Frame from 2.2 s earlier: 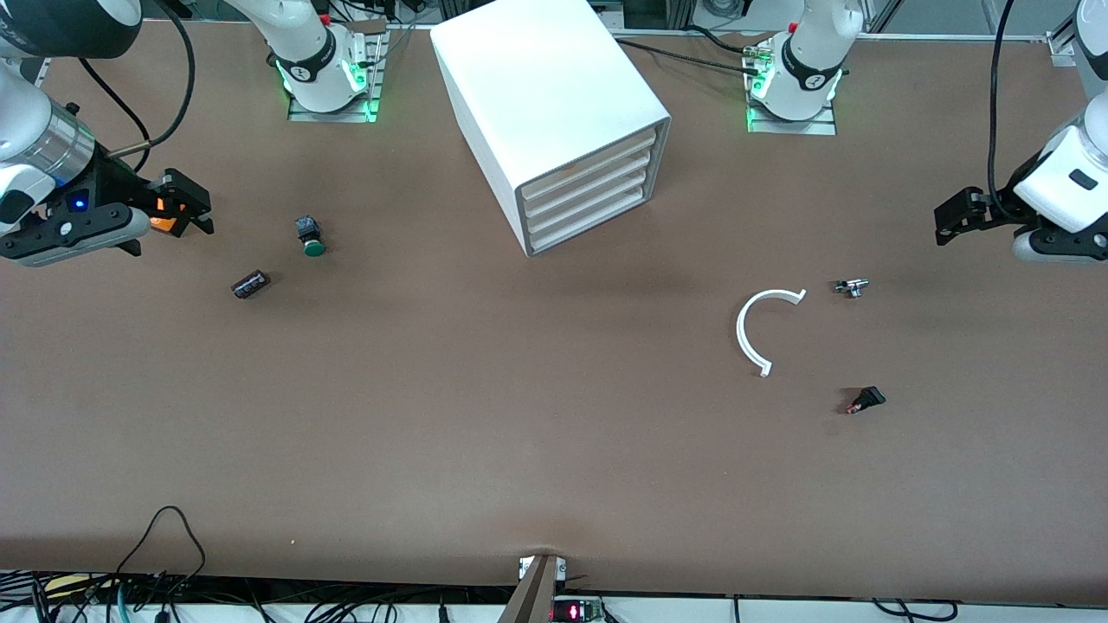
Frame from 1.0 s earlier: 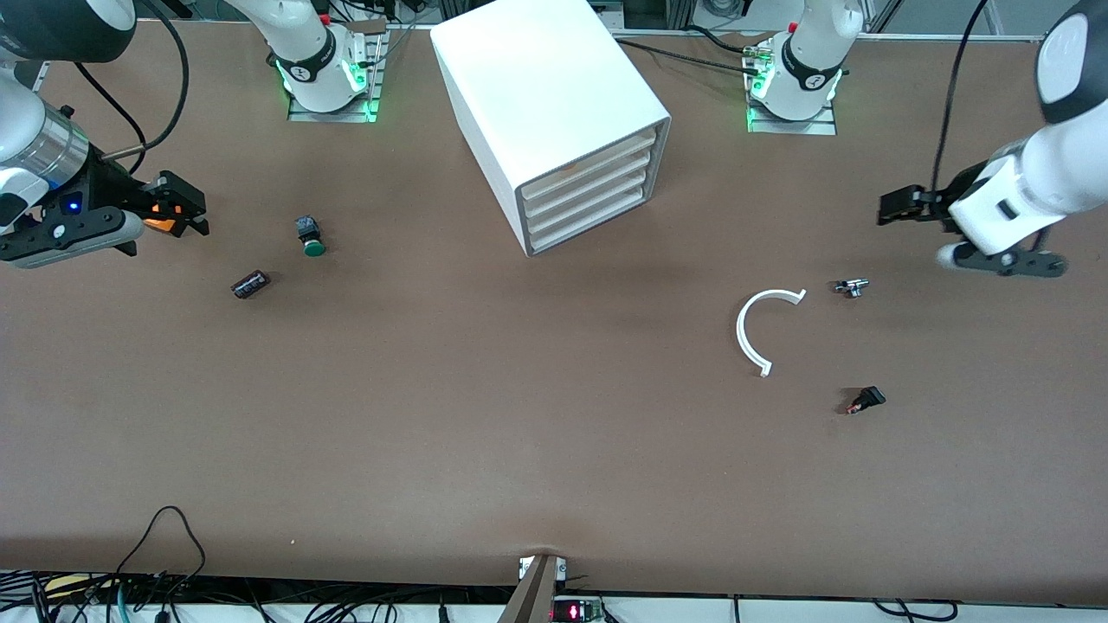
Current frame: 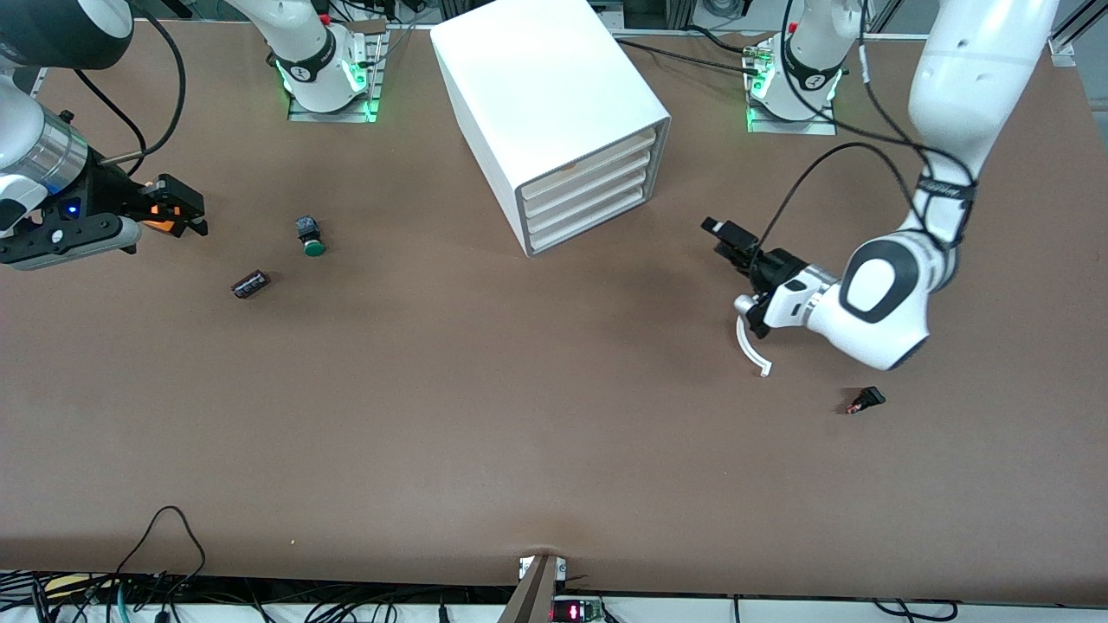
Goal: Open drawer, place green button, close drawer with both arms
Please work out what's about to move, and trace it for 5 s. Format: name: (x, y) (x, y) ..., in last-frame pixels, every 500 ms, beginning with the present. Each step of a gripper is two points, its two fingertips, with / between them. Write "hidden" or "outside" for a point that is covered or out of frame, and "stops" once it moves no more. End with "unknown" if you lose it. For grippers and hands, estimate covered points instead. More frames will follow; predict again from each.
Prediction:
white drawer: (566, 175) (566, 175) (566, 175) (566, 175) (566, 175) (570, 180) (577, 190) (587, 205) (598, 221) stops
robot's left gripper: (703, 222)/(714, 244) (628, 205)/(627, 223) (587, 190)/(586, 204) (579, 191)/(579, 194) (580, 193)/(580, 195) (585, 203)/(585, 205) (592, 217)/(592, 219) (602, 232)/(603, 234) (613, 243)/(613, 245) (619, 255)/(627, 261) (641, 260)/(658, 257)
robot's right gripper: (137, 248)/(203, 231) (132, 248)/(197, 232) (128, 249)/(195, 233) (129, 258)/(193, 244) (163, 266)/(221, 245) (213, 273)/(261, 250) (257, 257)/(299, 238) (278, 245)/(316, 227) (290, 239)/(320, 225) (296, 249)/(313, 241) (320, 257)/(340, 249)

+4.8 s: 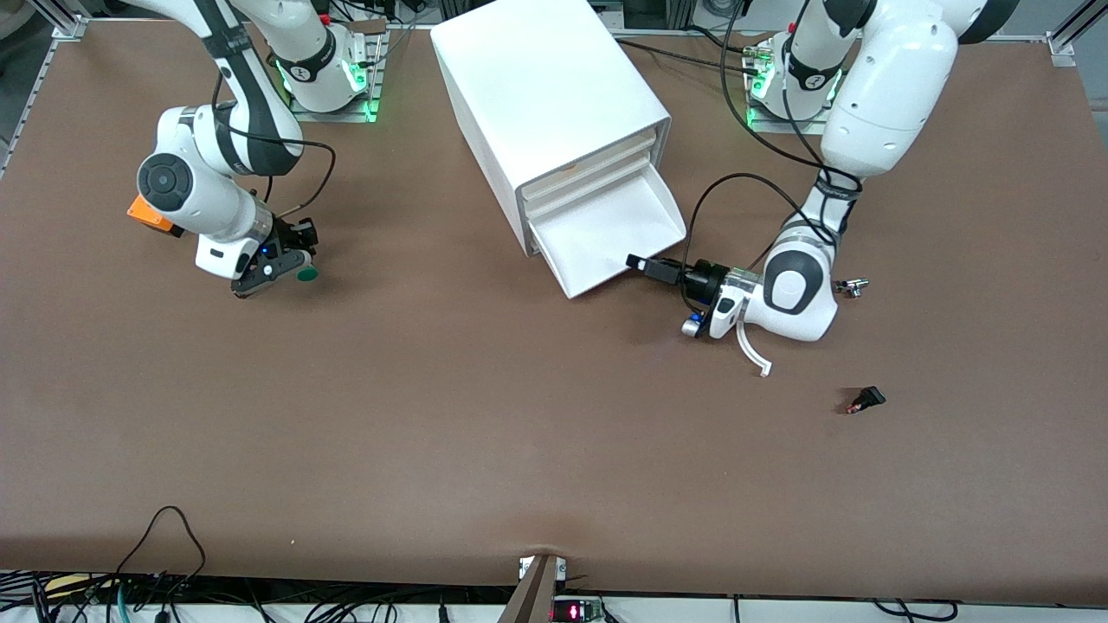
green push button: (303, 261) hidden hidden hidden hidden hidden hidden (596, 239) stops
robot's left gripper: (626, 259)/(640, 258) (681, 266)/(704, 267) (771, 277)/(809, 289) (835, 273)/(886, 289) (856, 276)/(912, 290) (849, 278)/(908, 289) (851, 282)/(909, 287) (795, 303)/(849, 292) (684, 311)/(729, 294) (629, 298)/(669, 281) (612, 283)/(652, 264)
robot's right gripper: (292, 260)/(310, 251) (380, 251)/(402, 245) (503, 248)/(525, 246) (584, 224)/(606, 223) (586, 231)/(606, 231) (581, 231)/(609, 231) (553, 262)/(604, 262) (415, 307)/(477, 307) (227, 277)/(290, 262) (167, 216)/(232, 202) (156, 223)/(220, 208)

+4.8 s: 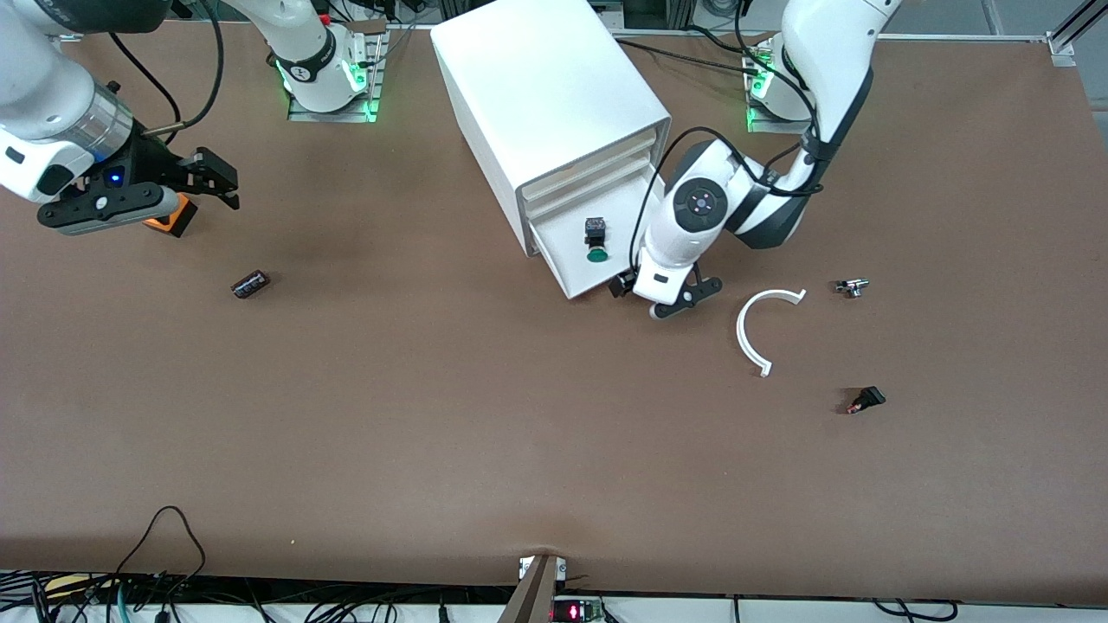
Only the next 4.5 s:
white drawer: (602, 227) (590, 210) (578, 192) (566, 175) stops
robot's left gripper: (620, 291)/(660, 272) (606, 271)/(644, 252) (576, 236)/(617, 222) (566, 224)/(607, 211) (576, 244)/(617, 231) (650, 294)/(696, 283) (754, 291)/(808, 286) (873, 249)/(935, 245) (931, 230)/(996, 231) (952, 233)/(1019, 229)
robot's right gripper: (169, 220)/(233, 206) (151, 223)/(215, 208) (141, 232)/(208, 217) (141, 234)/(209, 218) (135, 236)/(204, 220) (146, 239)/(212, 222) stops

